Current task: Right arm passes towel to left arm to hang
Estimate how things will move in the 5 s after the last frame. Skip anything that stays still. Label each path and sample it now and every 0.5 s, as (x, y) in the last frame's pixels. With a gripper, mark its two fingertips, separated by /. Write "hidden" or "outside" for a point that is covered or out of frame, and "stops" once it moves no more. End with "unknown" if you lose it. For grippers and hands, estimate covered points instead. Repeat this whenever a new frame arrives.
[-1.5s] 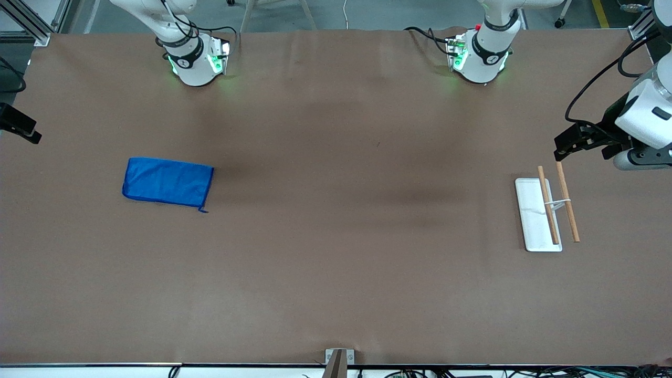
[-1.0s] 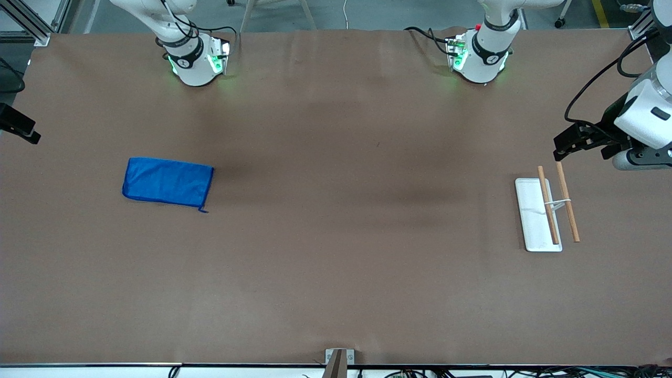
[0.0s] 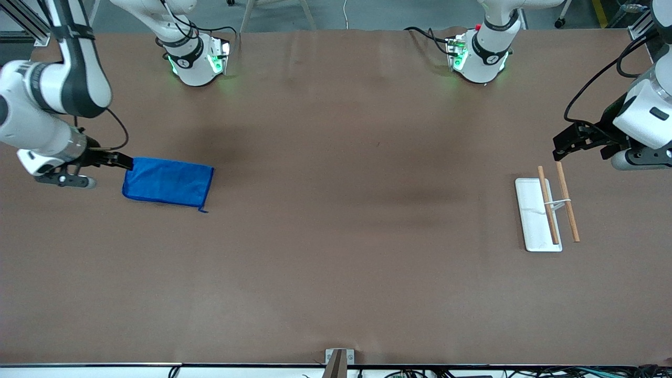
blue towel: (168, 183) (169, 183) (169, 183) (170, 184) (198, 184) (228, 184) (272, 180) (350, 164) (398, 144) (410, 130) (423, 116)
robot's left gripper: (557, 157)/(600, 156) (550, 155)/(593, 154) (542, 155)/(585, 155) (534, 156)/(575, 158) (519, 149)/(560, 153) (513, 145)/(551, 150) (491, 137)/(521, 147) (467, 123)/(485, 138) (452, 113)/(459, 130) (450, 111)/(447, 130) (447, 108)/(435, 128)
robot's right gripper: (100, 164)/(131, 167) (131, 174)/(158, 177) (142, 180)/(166, 182) (150, 183)/(163, 183) (150, 184)/(151, 184) (154, 186)/(155, 186) (265, 176)/(266, 176) (350, 158)/(351, 158) (399, 136)/(399, 135) (417, 115)/(418, 115) (429, 106)/(430, 106)

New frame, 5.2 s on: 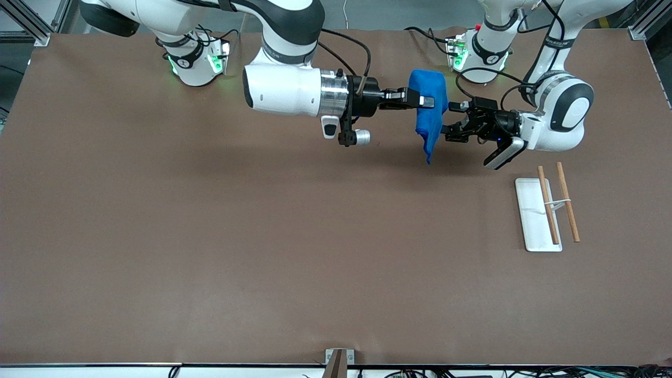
blue towel: (428, 109) (432, 110) (435, 110) (437, 122) (458, 136) (477, 147) (494, 159) (515, 174) (541, 185) (555, 188) (554, 192)
robot's left gripper: (450, 107)/(434, 127) (457, 112)/(439, 131) (447, 121)/(445, 124) (448, 123)/(447, 123) (456, 123)/(456, 124) (479, 133)/(479, 134) (502, 141)/(502, 141) (524, 161)/(524, 161) (550, 177)/(551, 177) (586, 187)/(587, 187) (606, 192)/(607, 191)
robot's right gripper: (433, 103)/(433, 103) (435, 101)/(436, 100) (436, 100)/(436, 100) (429, 107)/(437, 105) (360, 151)/(383, 145) (237, 184)/(268, 183) (92, 199)/(130, 202) outside/(31, 138) stops

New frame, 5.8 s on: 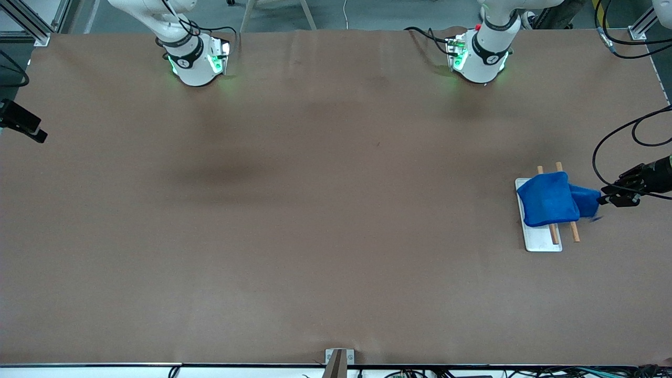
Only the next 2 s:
robot's left gripper: (599, 202)/(603, 192) (606, 208)/(627, 192) (580, 193)/(615, 188) (597, 142)/(639, 143) (608, 134)/(654, 136)

